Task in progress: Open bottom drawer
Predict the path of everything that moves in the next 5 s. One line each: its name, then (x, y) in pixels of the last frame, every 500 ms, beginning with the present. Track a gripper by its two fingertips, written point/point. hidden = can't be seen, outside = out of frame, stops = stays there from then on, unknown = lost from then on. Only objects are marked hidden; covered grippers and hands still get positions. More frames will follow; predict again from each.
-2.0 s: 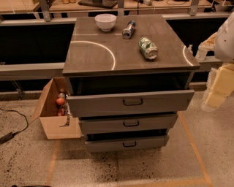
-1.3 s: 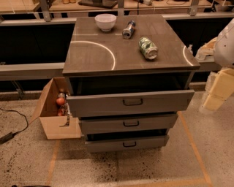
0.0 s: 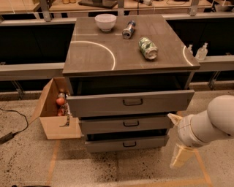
robot gripper: (168, 115)/(172, 167) (169, 116)/(170, 167) (168, 121)/(167, 168) (164, 125)/(162, 165) (156, 121)/(155, 156) (155, 123)/(154, 158) (153, 128)/(155, 162) (150, 132)/(153, 164) (146, 134)/(151, 165) (145, 133)/(150, 164) (144, 132)/(149, 162)

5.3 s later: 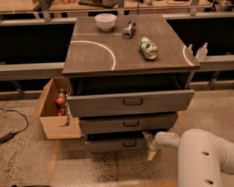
robot gripper: (143, 132)/(148, 160) (143, 131)/(147, 160) (143, 131)/(146, 159) (142, 132)/(145, 158) (141, 135)/(143, 152) (141, 136)/(142, 147) (141, 138)/(142, 151) (141, 136)/(144, 158) (141, 131)/(145, 160) (141, 135)/(144, 156) (140, 139)/(141, 149)

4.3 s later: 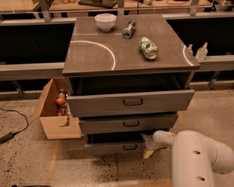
grey bottom drawer: (127, 143) (127, 143) (127, 143) (127, 144) (127, 146) (128, 147) stops
robot gripper: (141, 134)/(144, 158) (141, 138)/(142, 151) (140, 140)/(141, 148) (140, 141)/(141, 148) (141, 144)/(141, 150) (140, 145)/(141, 151) (139, 142)/(143, 156) (138, 140)/(143, 159) (138, 142)/(142, 154) (139, 142)/(141, 149) (140, 142)/(140, 145)

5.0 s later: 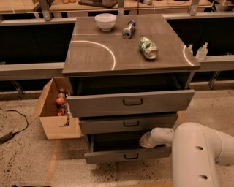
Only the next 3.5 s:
grey bottom drawer: (128, 148) (128, 149) (128, 149) (128, 150) (128, 152) (129, 156) (129, 160) (130, 165)
robot gripper: (140, 142)/(140, 145) (140, 144)/(141, 146) (141, 145)/(141, 148) (141, 147)/(142, 150) (141, 150)/(143, 153) (142, 157)/(143, 160) (142, 165)/(143, 168) (142, 173)/(144, 176)

